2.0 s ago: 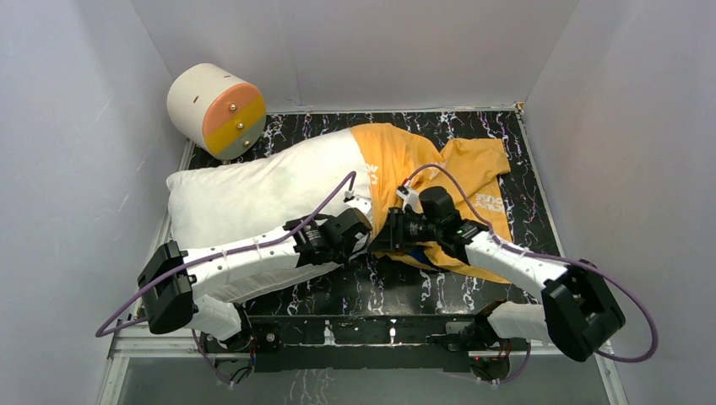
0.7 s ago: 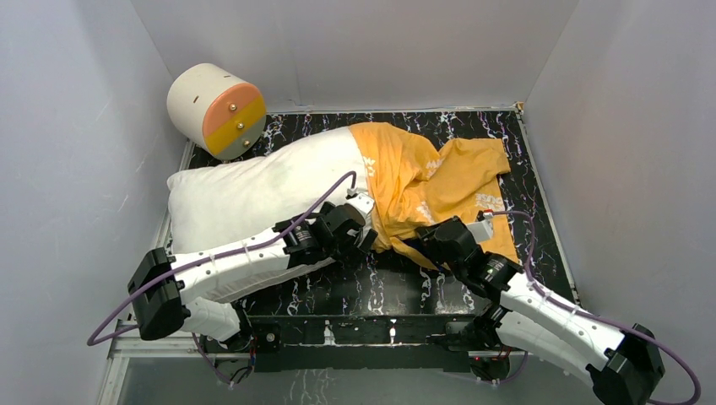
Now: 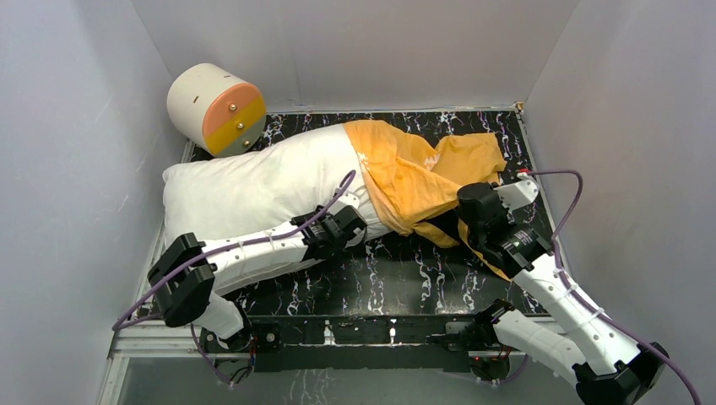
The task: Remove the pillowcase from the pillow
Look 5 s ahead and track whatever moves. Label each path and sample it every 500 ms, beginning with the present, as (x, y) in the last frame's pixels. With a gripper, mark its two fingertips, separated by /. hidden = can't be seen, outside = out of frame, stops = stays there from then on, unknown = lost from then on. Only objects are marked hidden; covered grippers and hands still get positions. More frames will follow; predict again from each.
white pillow: (285, 204) (282, 200) (281, 200) (281, 200) (281, 201) (280, 204) (280, 207) (274, 214) (271, 217) stops
orange pillowcase: (434, 185) (447, 186) (451, 189) (452, 191) (460, 195) stops
robot's left gripper: (314, 235)/(330, 242) (308, 238)/(324, 244) (309, 235)/(331, 242) (311, 229)/(336, 238) (303, 223)/(330, 232) (322, 172)/(358, 186) (349, 167)/(361, 173) (349, 186)/(351, 186) stops
robot's right gripper: (468, 197)/(468, 197) (487, 178)/(487, 178) (476, 193)/(487, 200) (411, 195)/(432, 205) (442, 194)/(442, 194) (463, 224)/(463, 224) (452, 221)/(458, 224) (425, 166)/(453, 174) (408, 175)/(414, 177) (479, 149)/(479, 149) (439, 191)/(445, 192)

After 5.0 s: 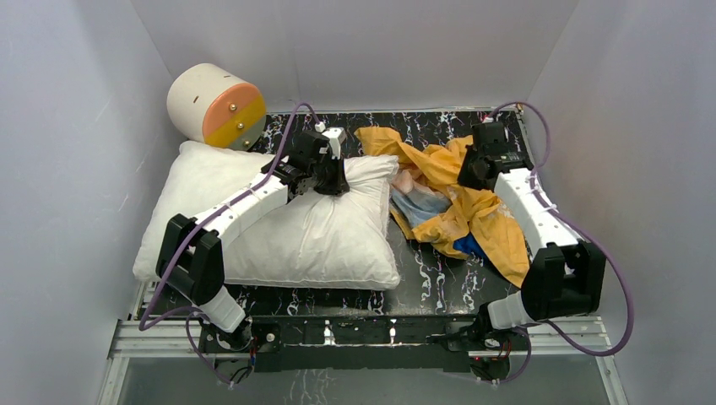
white pillow: (270, 219) (269, 219) (268, 220) (268, 221) (266, 222) (265, 223) (265, 223) (264, 223) (263, 224) (289, 222) (354, 212)
orange pillowcase: (456, 198) (455, 196) (460, 195) (469, 169) (470, 190) (471, 203) (476, 202) (483, 198) (490, 193) (499, 192) (509, 196)
robot's left gripper: (345, 189)/(347, 190) (345, 190)/(347, 190) (344, 191)/(346, 191) (343, 192)/(345, 192) (342, 194)/(344, 194) (342, 195)/(344, 195) (343, 195)/(345, 195) (343, 195)/(345, 195) (343, 195)/(345, 195) (336, 196)/(349, 197) (308, 176)/(339, 179)
robot's right gripper: (461, 182)/(463, 183) (401, 217)/(424, 216) (423, 214)/(423, 214) (500, 137)/(500, 137) (498, 201)/(513, 209) (469, 162)/(496, 177) (437, 220)/(457, 229) (476, 212)/(498, 222) (391, 206)/(413, 214) (367, 236)/(367, 236) (444, 205)/(444, 205)

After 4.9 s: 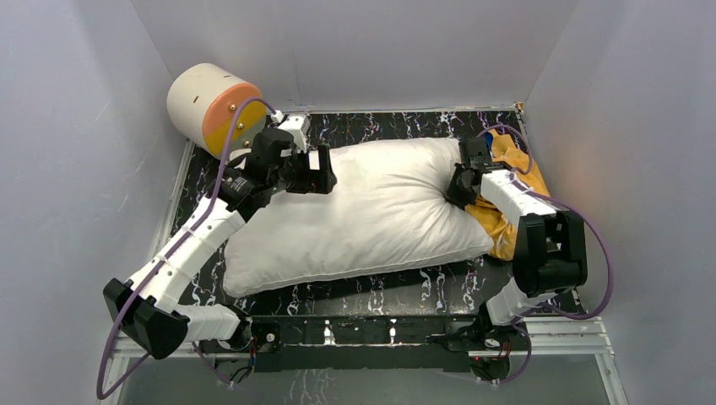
robot's left gripper: (302, 176)/(336, 179) (246, 187)/(282, 182) (243, 210)/(271, 197) (274, 214)/(293, 206) (255, 206)/(285, 196) (251, 189)/(284, 180) (266, 198)/(297, 191) (281, 201)/(309, 194) (257, 190)/(290, 182) (232, 193)/(267, 180) (223, 192)/(258, 178)
robot's right gripper: (449, 201)/(450, 202) (436, 182)/(463, 191) (410, 199)/(434, 205) (426, 204)/(453, 211) (436, 180)/(469, 186) (372, 187)/(397, 186) (362, 206)/(379, 215) (359, 192)/(375, 205) (382, 181)/(411, 184) (420, 170)/(455, 171) (425, 176)/(459, 176)

